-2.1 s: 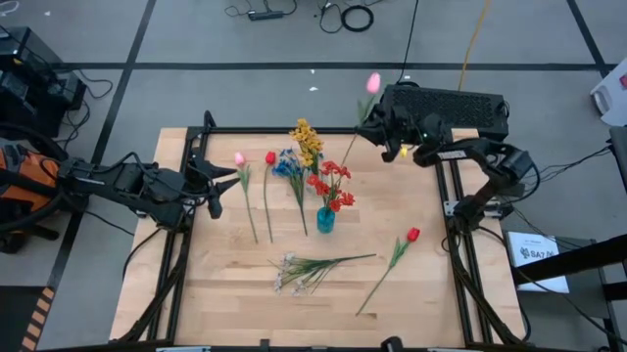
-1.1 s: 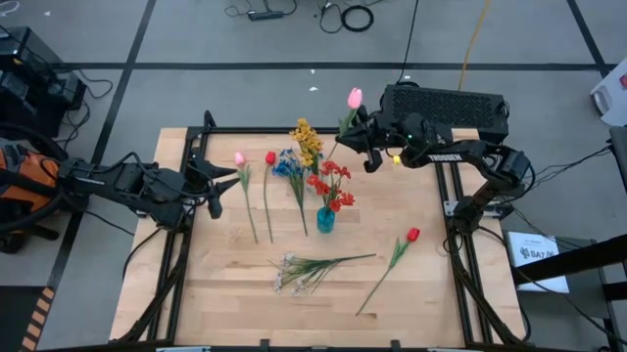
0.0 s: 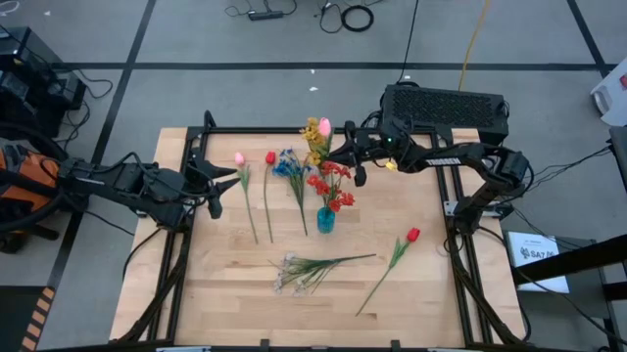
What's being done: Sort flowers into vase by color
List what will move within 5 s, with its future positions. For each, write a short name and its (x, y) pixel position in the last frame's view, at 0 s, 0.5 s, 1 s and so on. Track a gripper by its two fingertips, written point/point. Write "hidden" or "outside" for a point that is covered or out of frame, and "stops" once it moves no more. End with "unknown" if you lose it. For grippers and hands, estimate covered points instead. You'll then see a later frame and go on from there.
red tulip with leaves: (391, 266) (391, 266) (391, 266) (391, 266) (391, 266) (391, 266) (391, 266) (391, 266) (391, 266) (373, 226) (352, 204)
robot's right gripper: (324, 157)/(324, 157) (322, 156)/(322, 153) (329, 149)/(330, 142) (363, 144)/(369, 139) (384, 184)/(384, 184) (373, 221)/(373, 221) (398, 241)/(398, 241) (395, 258)/(400, 259) (392, 258)/(400, 260) (371, 229)/(371, 229) (363, 187)/(363, 187)

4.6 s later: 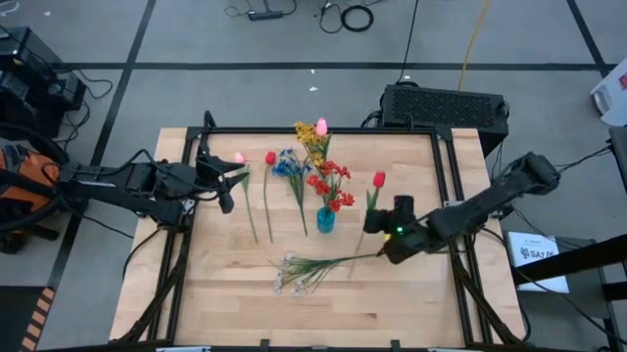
red tulip with leaves: (368, 216) (348, 201) (331, 200) (324, 201) (323, 202) (322, 204) (325, 204) (334, 203) (339, 210) (344, 216) (344, 216)
robot's right gripper: (368, 213)/(368, 213) (353, 191)/(353, 191) (326, 194)/(326, 194) (322, 197)/(322, 196) (323, 204)/(323, 203) (322, 205)/(322, 205) (322, 206)/(325, 201) (341, 193)/(345, 186) (359, 185)/(362, 177) (374, 163)/(379, 157) (381, 195)/(385, 192)

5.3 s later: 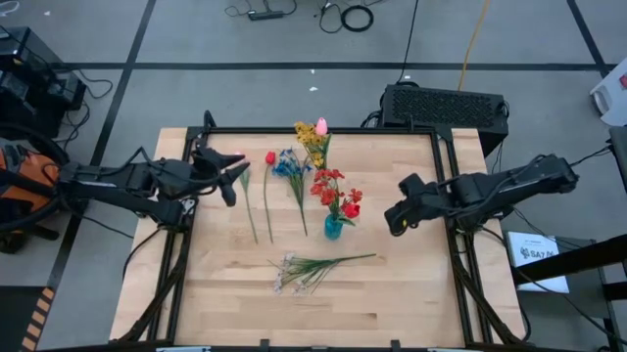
pink tulip: (246, 193) (246, 193) (246, 193) (244, 192) (242, 192) (243, 160) (254, 120) (276, 126) (293, 135) (301, 143) (304, 148)
robot's left gripper: (245, 156)/(250, 163) (246, 163)/(253, 164) (238, 177)/(245, 178) (238, 186)/(245, 187) (243, 186)/(244, 186) (245, 161)/(245, 161) (255, 123)/(255, 123) (284, 131)/(284, 131) (297, 140)/(297, 140) (305, 145)/(305, 145) (306, 153)/(306, 154)
robot's right gripper: (391, 209)/(396, 206) (392, 204)/(397, 200) (391, 203)/(397, 199) (390, 203)/(395, 199) (390, 203)/(395, 199) (391, 200)/(396, 195) (395, 199)/(400, 194) stops

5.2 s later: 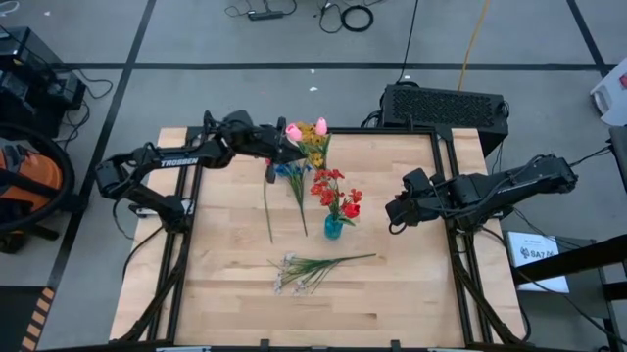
red tulip with bare stem: (266, 193) (266, 193) (266, 193) (266, 193) (266, 193) (266, 193) (266, 193) (266, 193) (266, 193) (262, 192) (253, 163)
robot's left gripper: (307, 155)/(307, 157) (309, 160)/(308, 163) (308, 163)/(308, 166) (309, 158)/(307, 169) (303, 153)/(303, 163) (297, 157)/(297, 167) (273, 159)/(279, 165) (260, 173)/(269, 175) (261, 184)/(270, 186) (260, 183)/(261, 183) (251, 157)/(252, 157)

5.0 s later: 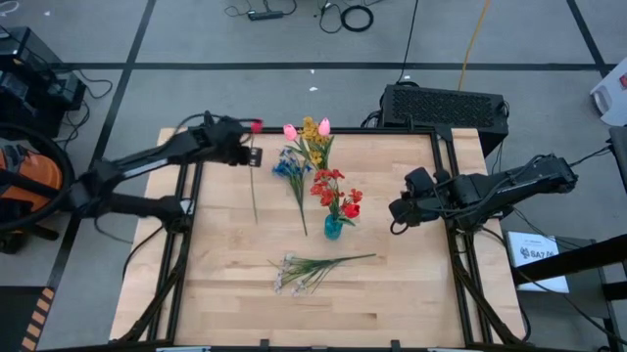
red tulip with bare stem: (253, 163) (269, 152) (290, 173) (310, 195) (318, 205) (323, 213) (328, 218) (333, 222) (334, 222) (339, 225) (336, 242)
robot's left gripper: (251, 157)/(252, 157) (271, 147)/(271, 147) (294, 166)/(294, 166) (316, 193)/(316, 193) (327, 203)/(327, 204) (329, 206)/(329, 206) (336, 216)/(336, 216) (339, 218)/(339, 220) (341, 217)/(341, 220) (339, 214)/(338, 224) (329, 217)/(328, 226)

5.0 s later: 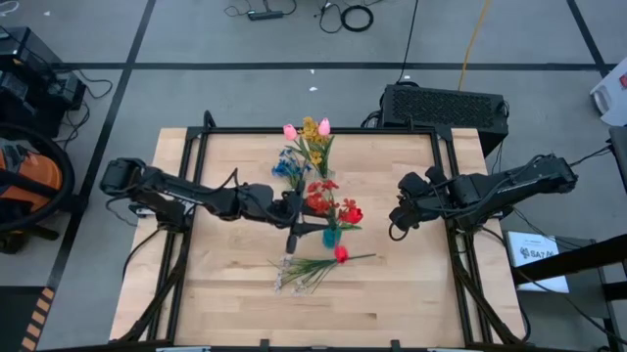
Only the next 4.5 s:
red tulip with bare stem: (336, 242) (340, 242) (341, 242) (341, 242) (341, 242) (337, 235) (335, 233) (332, 234) (330, 237) (328, 230)
robot's left gripper: (329, 217)/(328, 226) (315, 214)/(314, 224) (276, 212)/(276, 220) (251, 212)/(250, 221) (244, 219)/(242, 227) (244, 221)/(241, 229) (243, 221)/(241, 229) (243, 222)/(240, 230) stops
robot's right gripper: (397, 196)/(402, 191) (399, 202)/(403, 196) (398, 236)/(401, 233) (358, 284)/(358, 284) (328, 286)/(328, 286) (314, 278)/(313, 267) (309, 277)/(308, 260) (306, 284)/(305, 268) (304, 288)/(305, 273) (296, 306)/(298, 290)

